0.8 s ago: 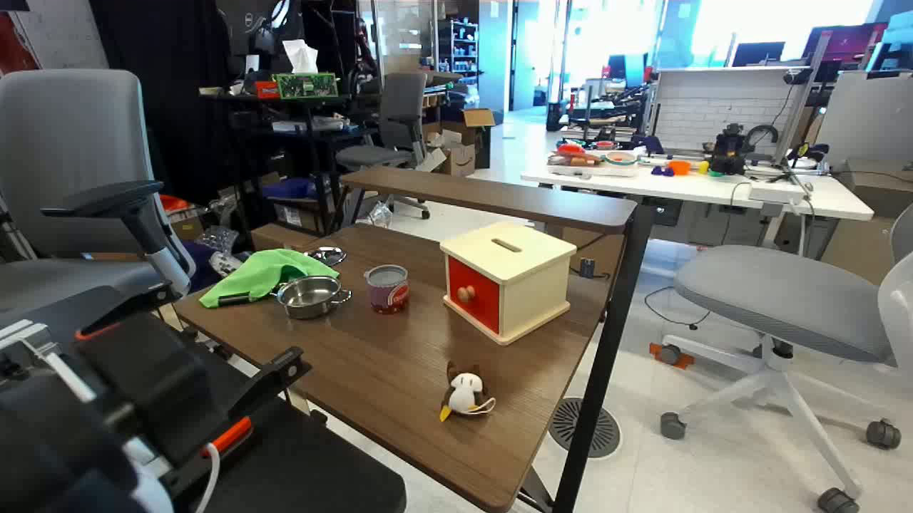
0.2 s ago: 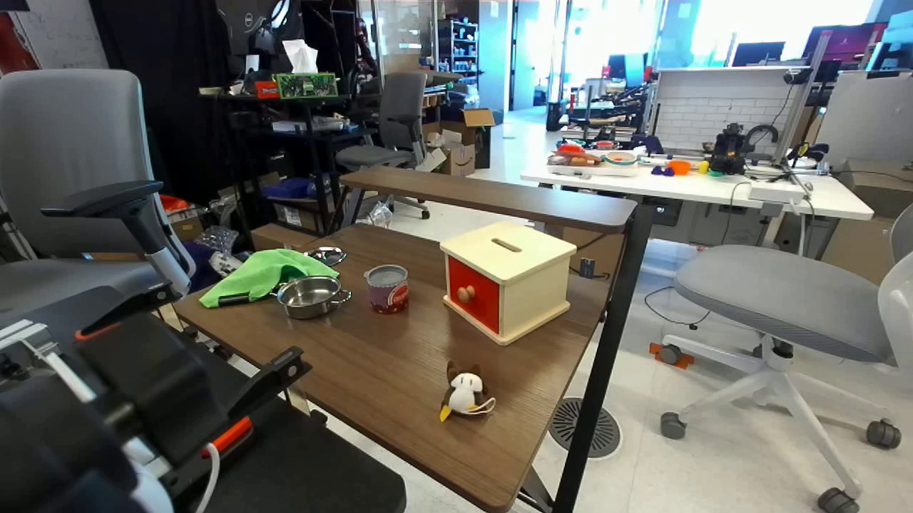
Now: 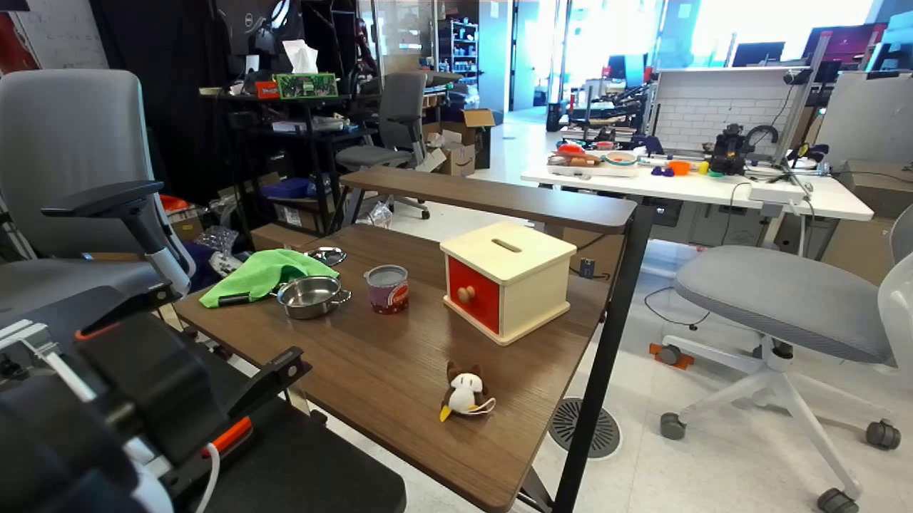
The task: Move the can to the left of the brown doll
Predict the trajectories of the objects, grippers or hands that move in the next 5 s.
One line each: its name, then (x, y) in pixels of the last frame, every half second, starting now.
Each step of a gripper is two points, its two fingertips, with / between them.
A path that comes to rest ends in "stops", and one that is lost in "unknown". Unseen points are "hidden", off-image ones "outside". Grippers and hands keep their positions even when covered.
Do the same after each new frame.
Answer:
gripper: outside/(200, 19) (291, 138)/(291, 140) (344, 235)/(339, 230) (381, 262)/(377, 247) (395, 268)/(393, 248) (392, 278)/(391, 256) (392, 281)/(392, 259) (396, 285)/(396, 262) (388, 298)/(389, 275) (388, 302)/(388, 284) (381, 294)/(382, 276)

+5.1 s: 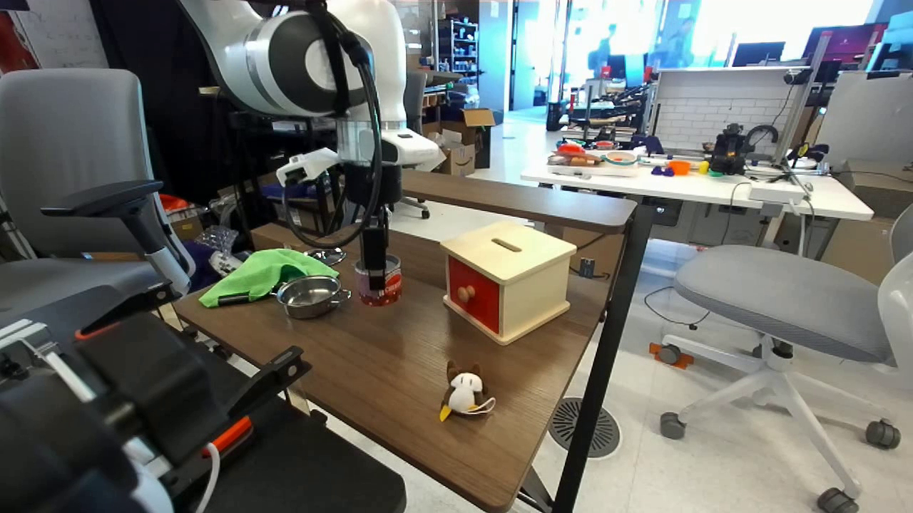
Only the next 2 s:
red and purple can: (378, 281) (383, 296) (386, 348) (397, 373) (403, 377)
gripper: (379, 290)/(380, 273) (383, 309)/(387, 286) (386, 364)/(394, 334) (392, 389)/(400, 358) (405, 393)/(413, 353)

